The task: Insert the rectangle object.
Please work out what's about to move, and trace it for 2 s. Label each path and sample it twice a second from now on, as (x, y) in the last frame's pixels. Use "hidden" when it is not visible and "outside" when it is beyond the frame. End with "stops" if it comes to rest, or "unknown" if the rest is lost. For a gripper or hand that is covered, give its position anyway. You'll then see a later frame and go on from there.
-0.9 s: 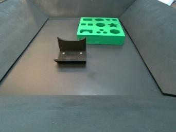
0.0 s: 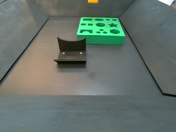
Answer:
yellow rectangular peg: (93, 1) (90, 5) (86, 8) stops

